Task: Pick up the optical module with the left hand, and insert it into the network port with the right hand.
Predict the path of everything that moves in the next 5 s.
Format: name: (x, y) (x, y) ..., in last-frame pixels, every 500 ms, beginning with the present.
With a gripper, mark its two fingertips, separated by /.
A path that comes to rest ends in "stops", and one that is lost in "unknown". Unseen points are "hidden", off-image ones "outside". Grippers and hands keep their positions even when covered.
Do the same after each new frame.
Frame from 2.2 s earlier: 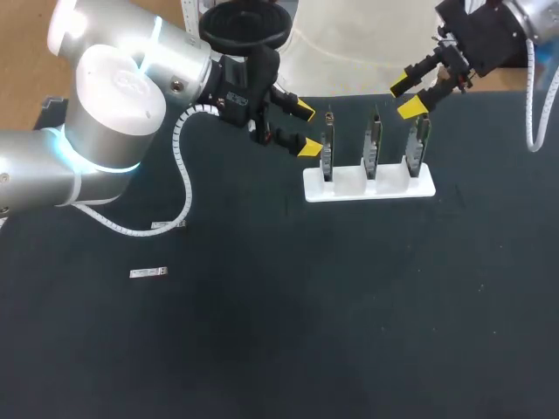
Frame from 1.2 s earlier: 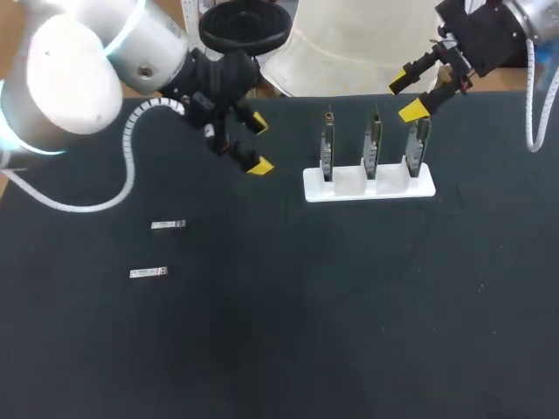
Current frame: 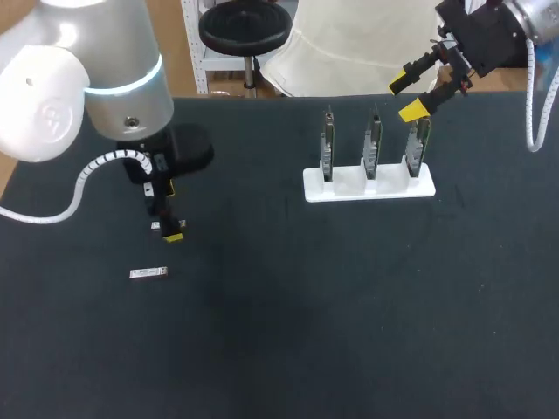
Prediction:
small silver optical module: (169, 224) (169, 224) (169, 224) (169, 224) (169, 224) (169, 224) (171, 224) (187, 191) (224, 137) (271, 83) (315, 41)
robot's left gripper: (168, 196)/(175, 237) (153, 209)/(161, 249) (154, 209)/(161, 247) (153, 211)/(159, 247) (153, 213)/(158, 249) (156, 218)/(161, 247) (156, 231)/(157, 236) (176, 210)/(178, 214) (199, 138)/(202, 142) (260, 70)/(263, 76) (312, 52)/(314, 58)

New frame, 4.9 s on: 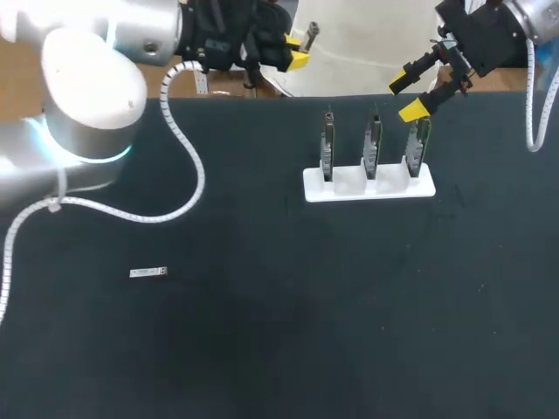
small silver optical module: (308, 40) (340, 46) (367, 53) (379, 63) (380, 71) (381, 79) stops
robot's left gripper: (302, 52)/(304, 58) (341, 55)/(343, 61) (368, 68)/(369, 73) (380, 79)/(381, 84) (382, 87)/(383, 92) (379, 92)/(381, 96) stops
robot's right gripper: (402, 116)/(391, 91) (402, 116)/(391, 91) (402, 116)/(391, 91) (402, 116)/(391, 91) (402, 116)/(391, 91) (402, 116)/(391, 91) (402, 116)/(391, 91) (403, 103)/(394, 76) (402, 83)/(389, 52) (391, 86)/(376, 56) (386, 85)/(371, 54)

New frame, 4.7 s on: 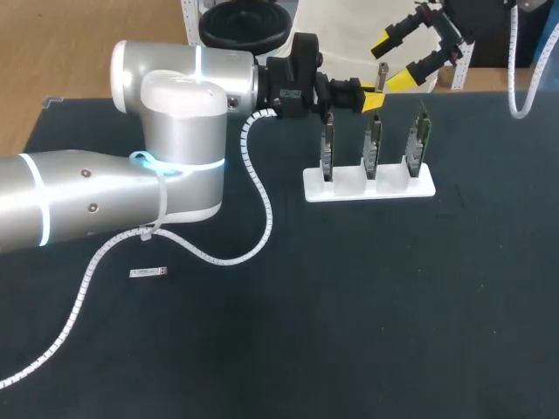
robot's left gripper: (379, 94)/(381, 98) (379, 94)/(381, 98) (379, 94)/(381, 98) (376, 85)/(385, 107) (367, 79)/(379, 110) (362, 84)/(372, 119) (355, 94)/(366, 124) (355, 98)/(366, 129) (357, 102)/(367, 133) (358, 105)/(368, 136) (356, 108)/(366, 139)
robot's right gripper: (388, 86)/(373, 55) (384, 81)/(373, 58) (380, 73)/(377, 69) stops

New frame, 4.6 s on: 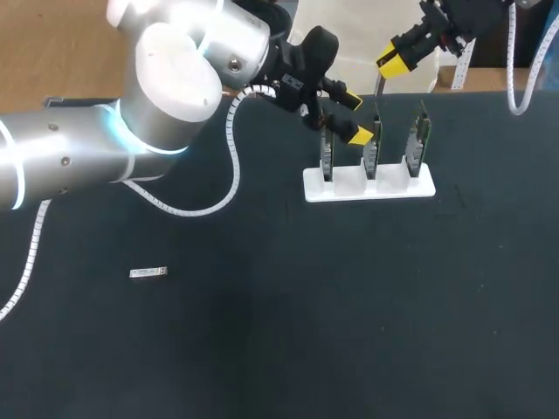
small silver optical module: (382, 81) (382, 82) (382, 84) (382, 86) (380, 94) (379, 100) (378, 102) stops
robot's right gripper: (381, 72)/(379, 67) (383, 73)/(380, 68) (383, 74)/(381, 69) (382, 78)/(380, 73) (379, 87)/(376, 82) (382, 93)/(380, 88) (379, 93)/(377, 88) stops

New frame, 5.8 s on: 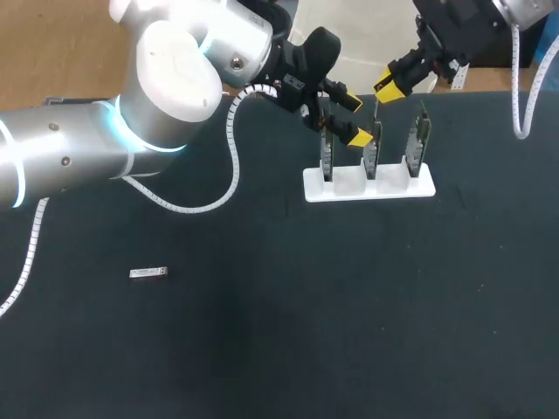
small silver optical module: (376, 105) (376, 104) (376, 107) (376, 109) (376, 110) (376, 110) (376, 110) (376, 110) (376, 112) (376, 119) (375, 125)
robot's right gripper: (379, 96)/(377, 91) (378, 94)/(376, 89) (378, 98)/(377, 93) (379, 102)/(376, 91) (389, 109)/(378, 79) (390, 91)/(378, 63) (379, 79)/(377, 73) (375, 83)/(375, 83) (374, 89)/(374, 89) (375, 99)/(375, 98) (373, 105)/(373, 105)

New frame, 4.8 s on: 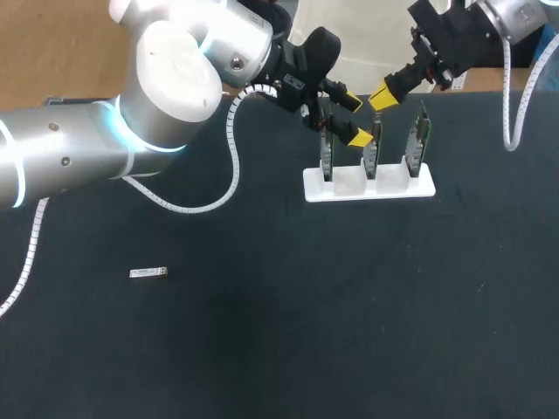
robot's left gripper: (358, 108)/(367, 139) (358, 108)/(367, 139) (358, 108)/(367, 139) (358, 108)/(367, 139) (358, 108)/(367, 139) (358, 108)/(367, 139) (358, 108)/(367, 139) (358, 108)/(367, 139) (358, 108)/(367, 139) (358, 105)/(368, 137) (356, 75)/(366, 110)
robot's right gripper: (373, 104)/(373, 104) (374, 108)/(374, 108) (374, 111)/(374, 111) (376, 103)/(376, 103) (410, 83)/(410, 83) (439, 87)/(439, 87) (449, 97)/(449, 97) (452, 102)/(449, 97) (457, 113)/(444, 87) stops

